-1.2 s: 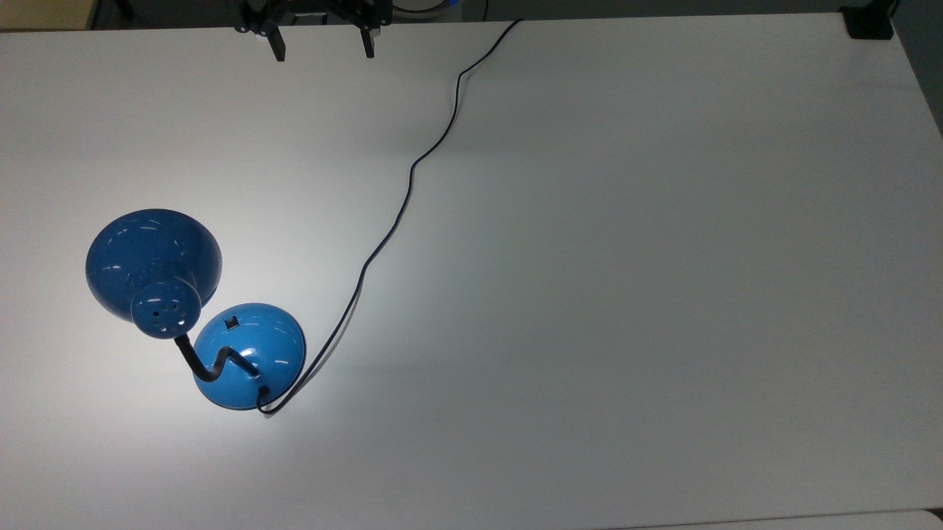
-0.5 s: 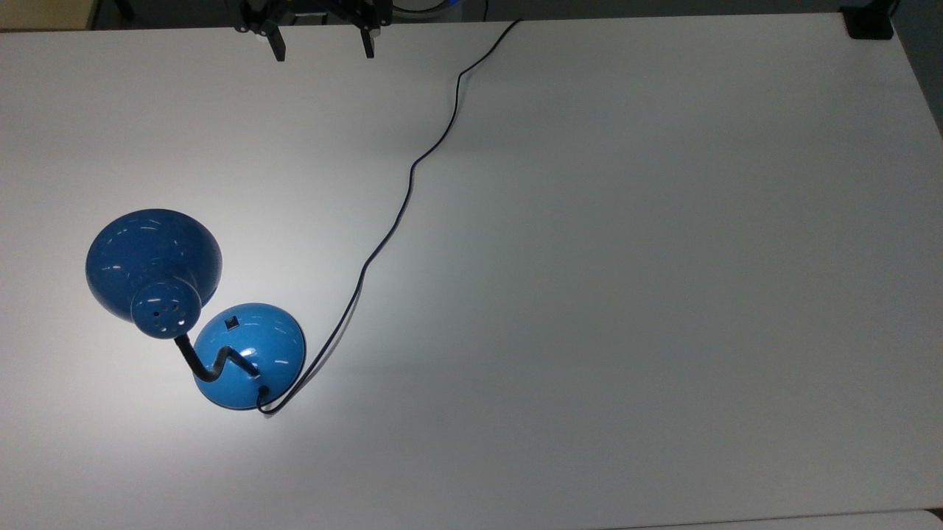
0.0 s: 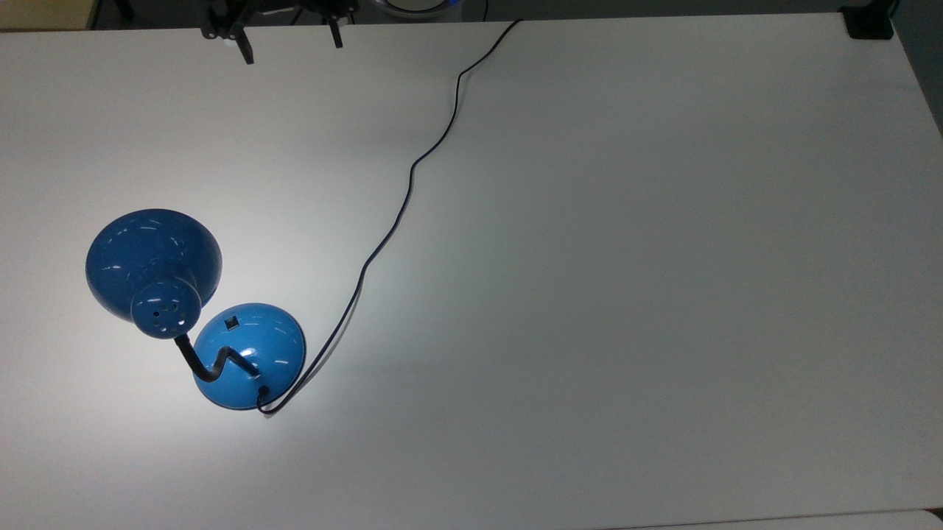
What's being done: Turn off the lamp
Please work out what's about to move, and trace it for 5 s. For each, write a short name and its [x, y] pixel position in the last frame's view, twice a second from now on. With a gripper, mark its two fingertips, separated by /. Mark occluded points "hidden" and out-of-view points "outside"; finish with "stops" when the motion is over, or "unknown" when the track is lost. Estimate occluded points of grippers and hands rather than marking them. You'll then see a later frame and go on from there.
black robot gripper: [249, 62]/[339, 46] [142, 79]/[214, 41] [153, 188]/[184, 177] [191, 288]/[200, 285] [215, 317]/[223, 315] [227, 327]/[235, 325] [228, 331]/[236, 330] [227, 329]/[234, 327] [224, 320]/[231, 318] [183, 189]/[212, 181] [205, 92]/[263, 85]

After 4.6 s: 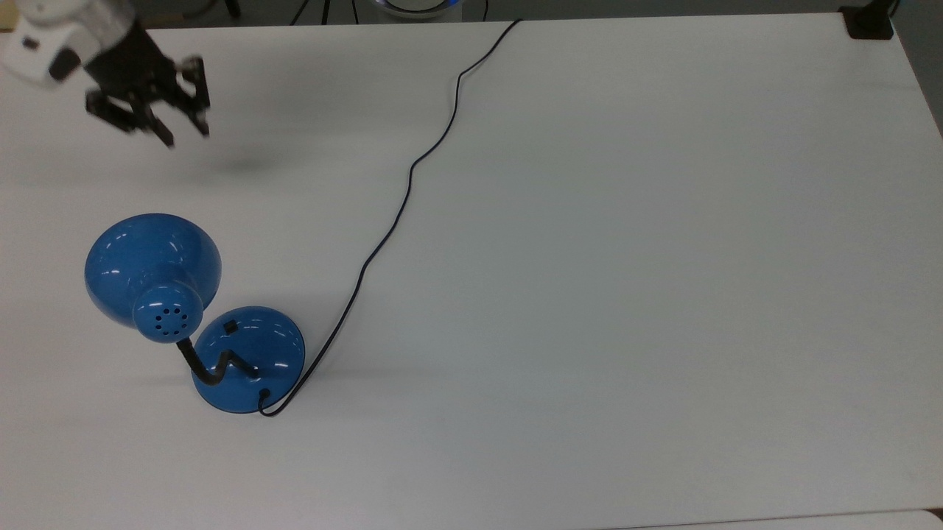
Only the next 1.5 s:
black robot gripper: [169, 146]/[206, 135] [219, 71]/[286, 65] [259, 15]/[350, 14] [265, 26]/[357, 26]

